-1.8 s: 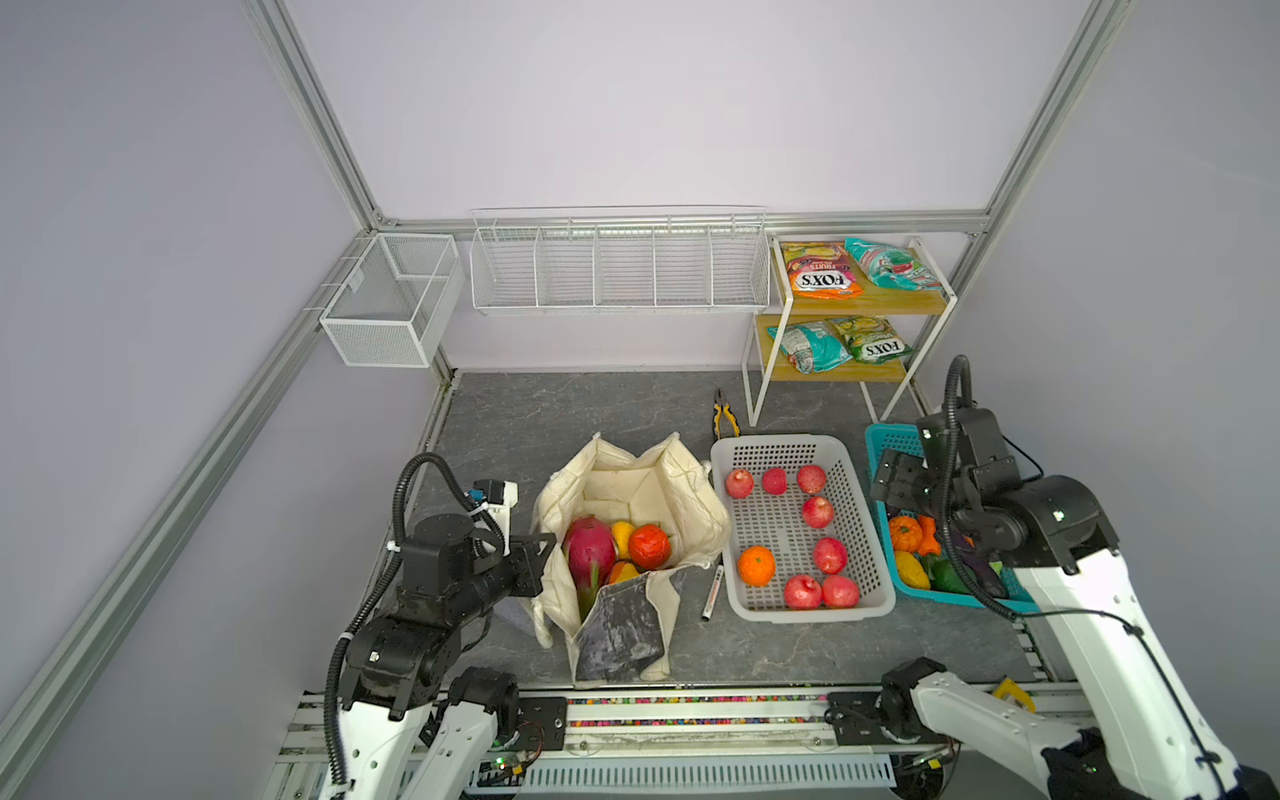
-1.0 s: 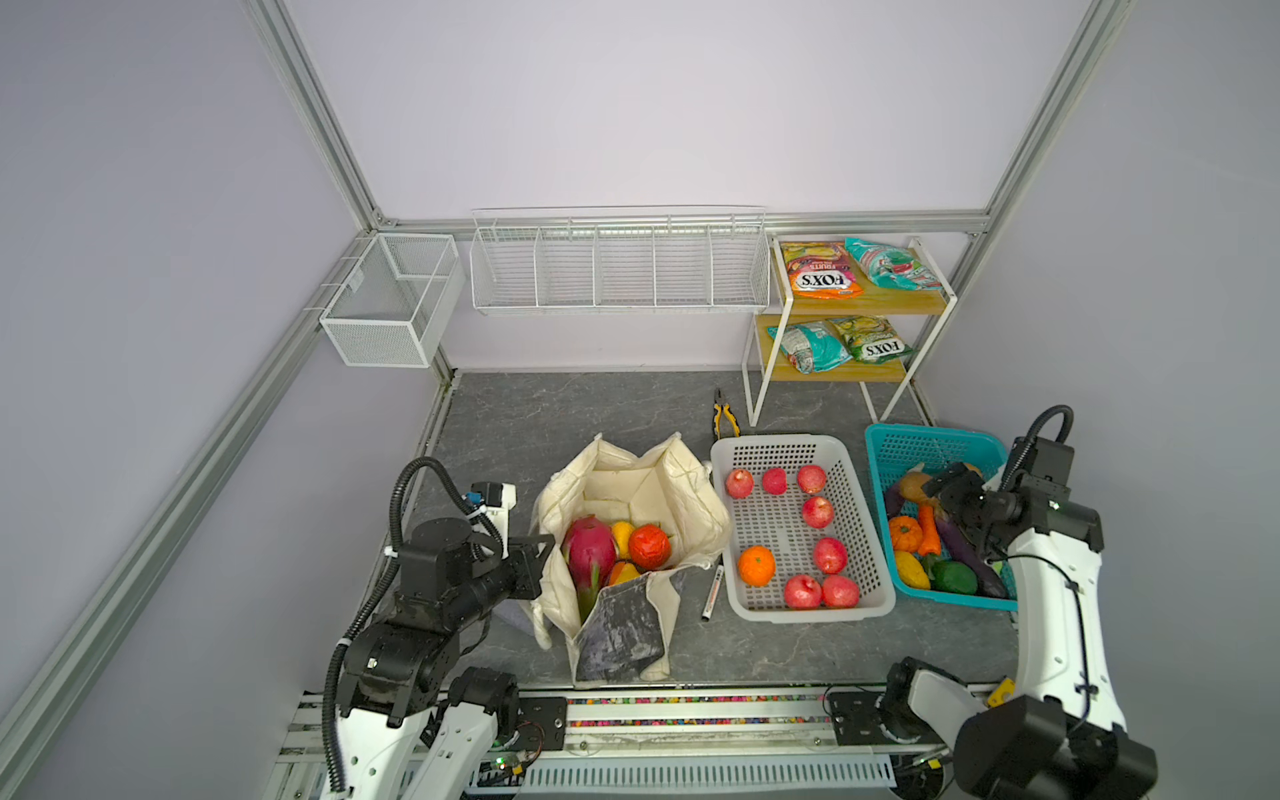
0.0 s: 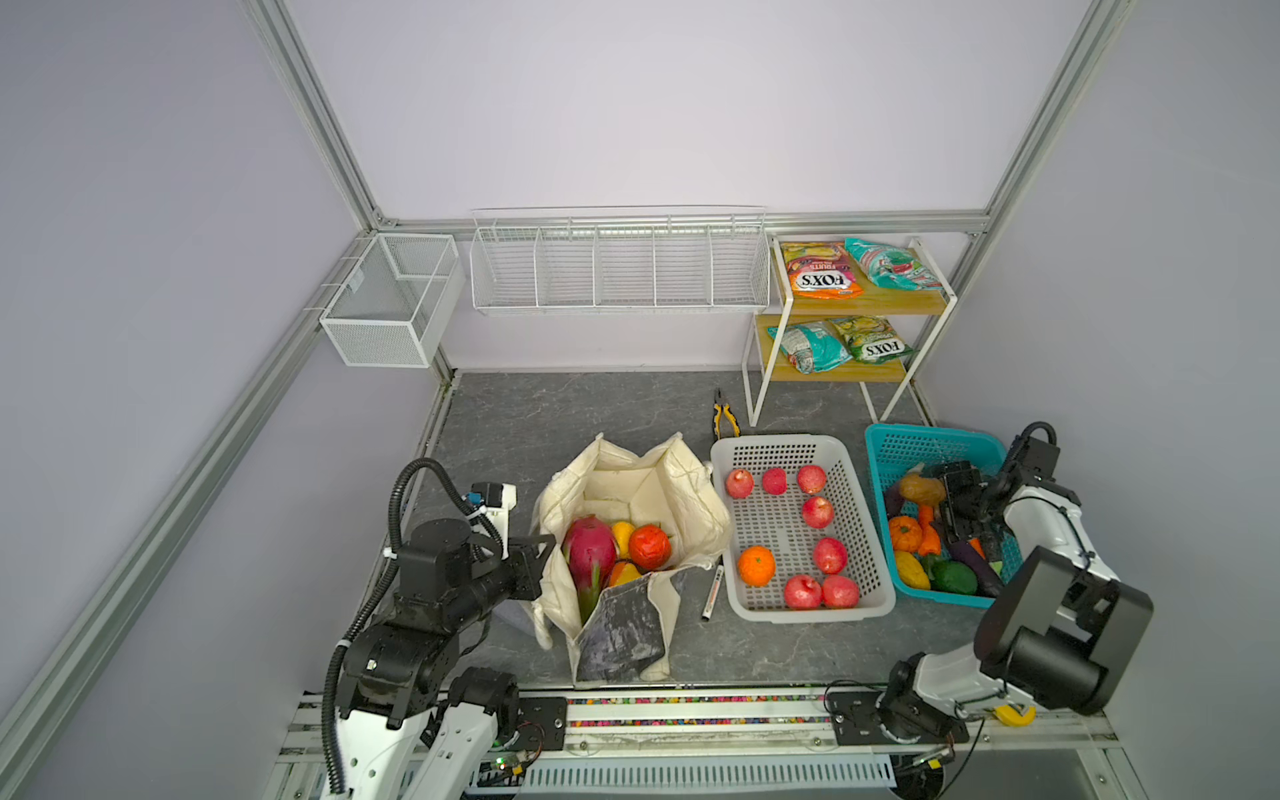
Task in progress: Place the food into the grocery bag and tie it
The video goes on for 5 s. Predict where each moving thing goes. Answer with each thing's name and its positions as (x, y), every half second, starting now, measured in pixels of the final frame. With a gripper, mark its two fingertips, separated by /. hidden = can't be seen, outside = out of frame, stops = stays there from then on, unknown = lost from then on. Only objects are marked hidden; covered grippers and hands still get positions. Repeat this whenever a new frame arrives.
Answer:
brown potato: (922, 488) (922, 488) (923, 488) (924, 486) (927, 482) (927, 467) (905, 463) (786, 472) (664, 496) (618, 520) hidden
right gripper: (938, 472)/(942, 506) (932, 468)/(938, 506) (923, 467)/(928, 507) (920, 468)/(922, 508) (923, 466)/(925, 501) (923, 451)/(926, 487) (897, 447)/(908, 481) (782, 458)/(778, 491) (662, 483)/(649, 514) (612, 512)/(603, 541) (604, 534)/(601, 565)

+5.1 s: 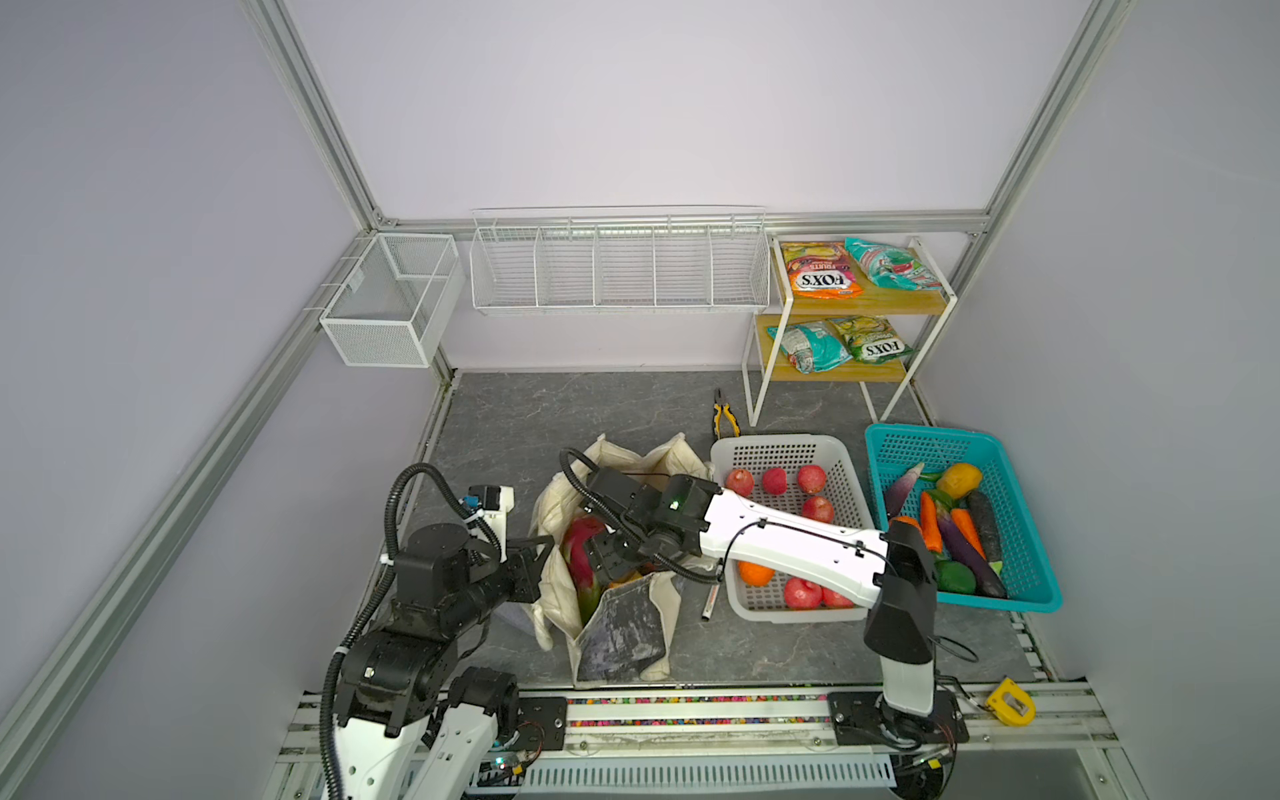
right gripper: (602, 538)/(600, 570) (602, 544)/(600, 574) (590, 524)/(604, 562) (690, 472)/(701, 507) (800, 417)/(802, 450) (840, 364)/(843, 392) (863, 311)/(869, 335) (884, 262)/(894, 282) (889, 263)/(894, 282) (893, 268)/(894, 282) (899, 275)/(899, 283)

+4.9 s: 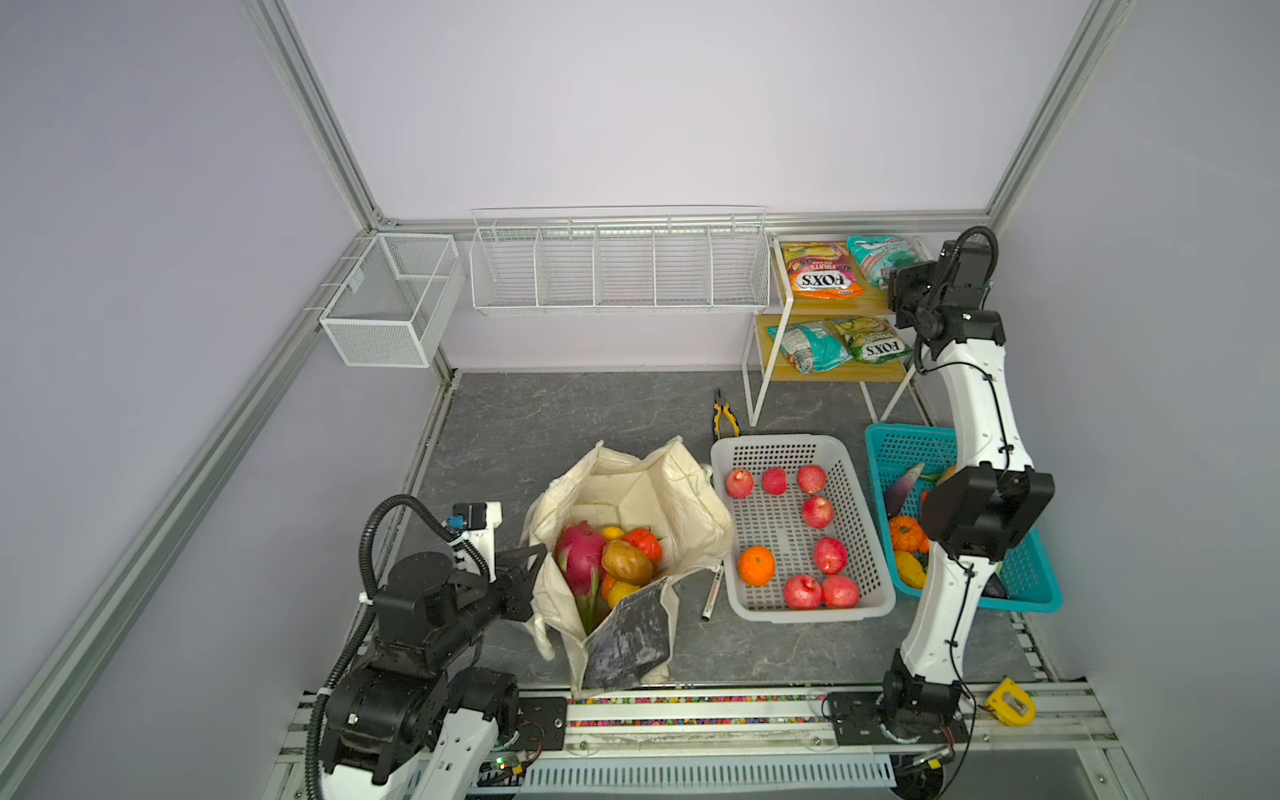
teal candy packet: (890, 260) (905, 267) (921, 275) (806, 430) (674, 490) (606, 536) (599, 553) (598, 566) (608, 566) (612, 565) (622, 562)
right gripper: (894, 274)/(894, 282) (919, 278)/(919, 286) (945, 281)/(943, 289) (834, 426)/(832, 434) (682, 488)/(682, 496) (614, 522)/(614, 530) (595, 536)/(595, 544) (590, 536)/(592, 548) (597, 536)/(606, 562) (596, 532)/(608, 560) (604, 510)/(616, 548)

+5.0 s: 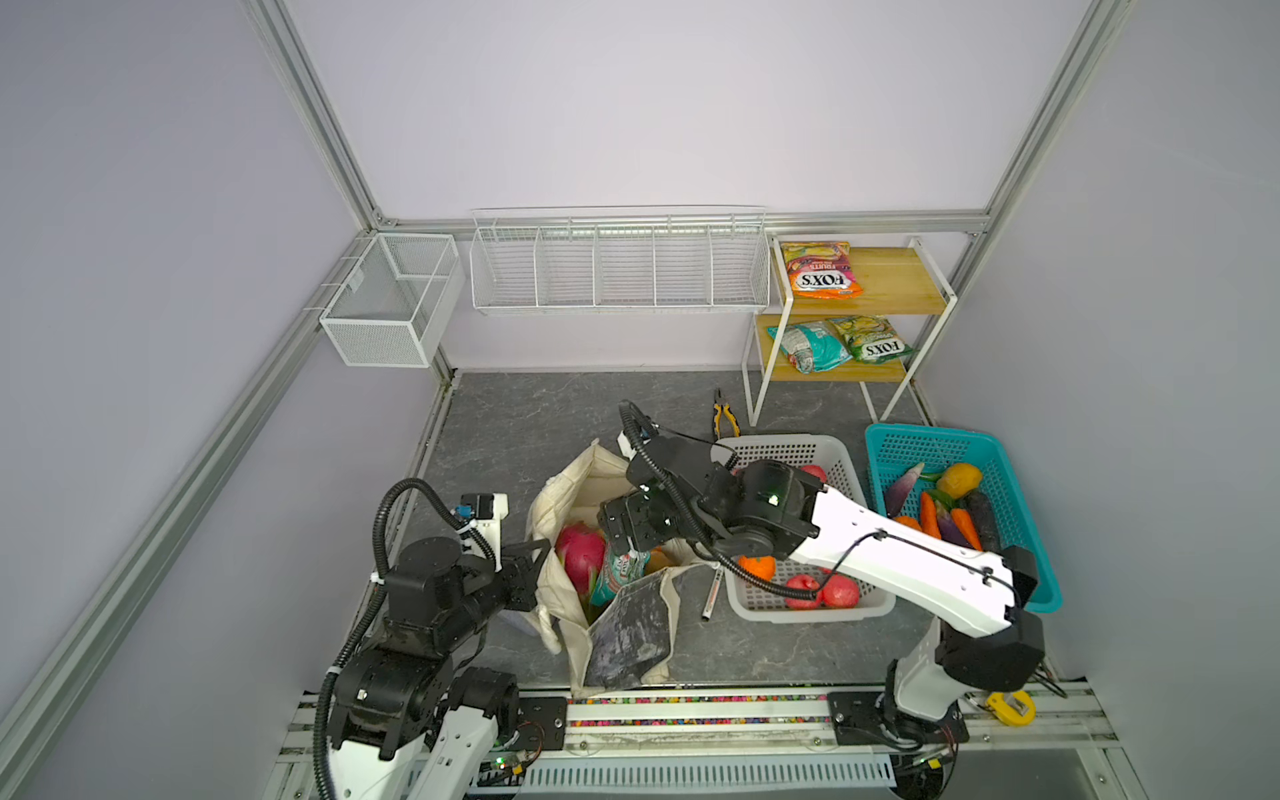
orange Fox's candy packet: (820, 270) (820, 270) (820, 270) (820, 270) (820, 270) (820, 270) (820, 270) (819, 270) (836, 278) (934, 326) (868, 397)
right gripper: (604, 510)/(616, 548) (705, 440)/(715, 479) (802, 357)/(810, 395) (833, 313)/(841, 341) (842, 281)/(850, 301) (840, 269)/(848, 289) (838, 277)/(846, 295) (838, 283)/(844, 294) (856, 285)/(859, 291) (944, 278)/(946, 286) (891, 359)/(890, 367)

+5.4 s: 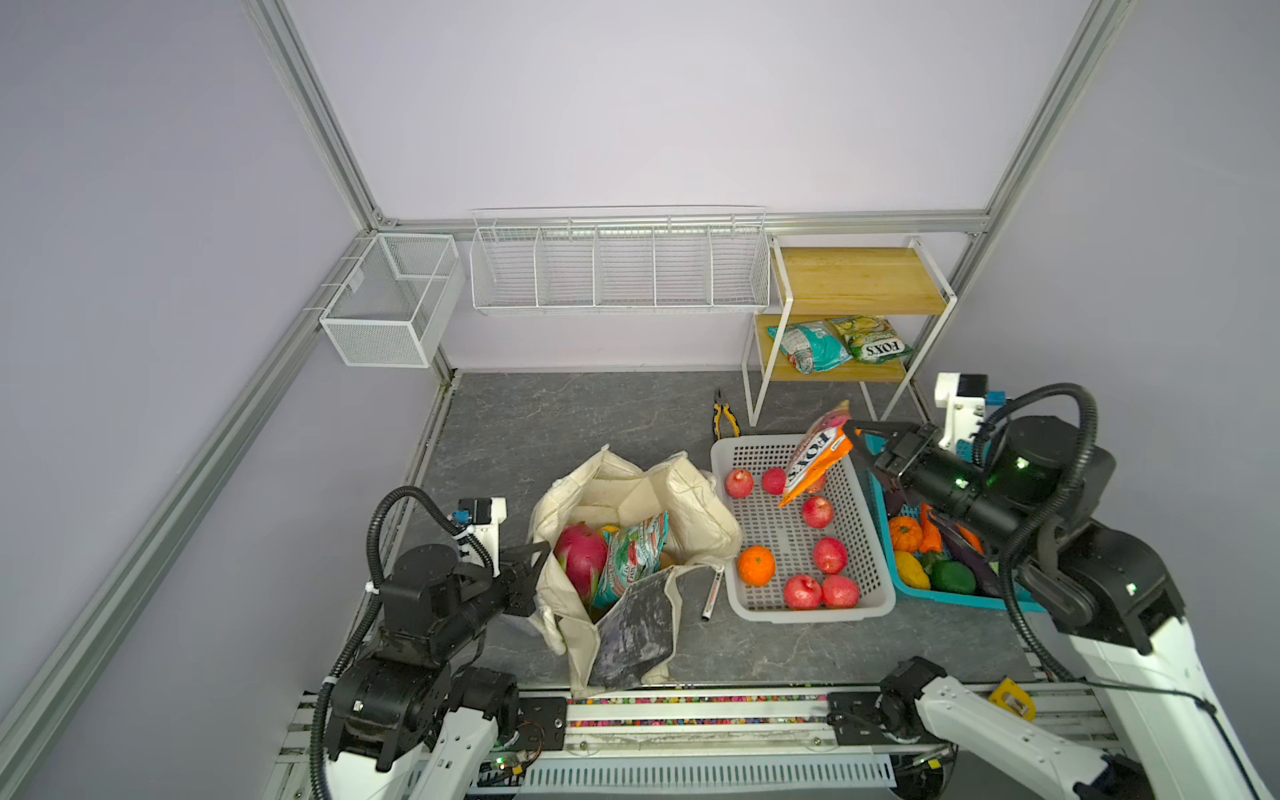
orange Fox's candy packet: (816, 454) (706, 488) (636, 512) (610, 529) (601, 546) (596, 558) stops
right gripper: (848, 424)/(846, 432) (728, 450)/(726, 458) (645, 462)/(644, 470) (606, 483)/(606, 491) (593, 517)/(593, 525) (585, 538)/(585, 546) (577, 538)/(577, 546) (575, 534)/(578, 551) (587, 525)/(594, 555) (680, 515)/(689, 552) (733, 522)/(738, 554)

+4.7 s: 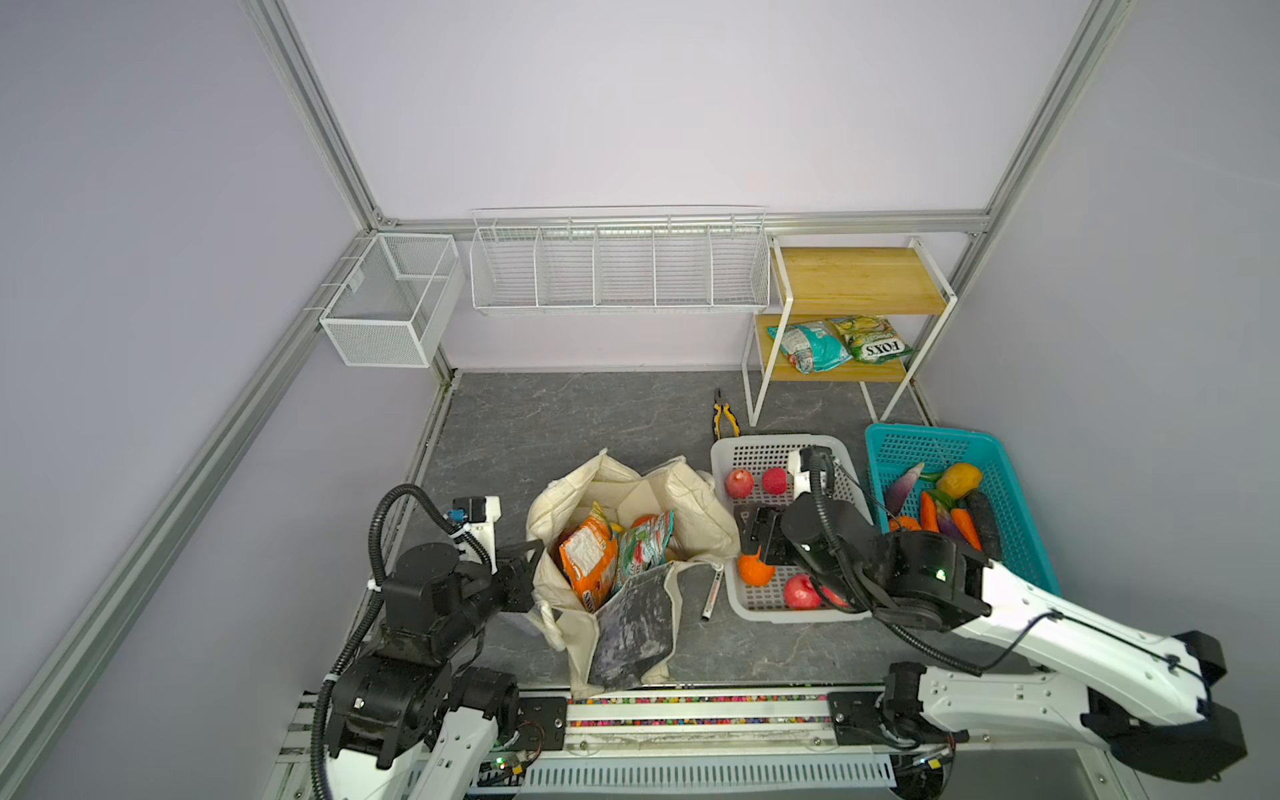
cream canvas grocery bag: (628, 568) (628, 568) (620, 566) (607, 536) (601, 530) (589, 532) stops
teal candy packet: (644, 548) (644, 548) (638, 546) (615, 558) stops
left gripper: (542, 540)/(542, 546) (542, 540)/(542, 546) (542, 540)/(542, 546) (552, 508)/(552, 514) (551, 500)/(551, 506) (542, 503)/(542, 509) (538, 504)/(538, 510) (538, 505)/(538, 511) stops
right gripper: (738, 512)/(746, 550) (730, 528)/(732, 556) (700, 536)/(702, 546) (648, 521)/(652, 529) (635, 518)/(639, 526) (597, 532)/(604, 542) (610, 518)/(622, 542) (659, 504)/(668, 526) (708, 490)/(714, 510) (689, 486)/(696, 503) (693, 482)/(699, 494)

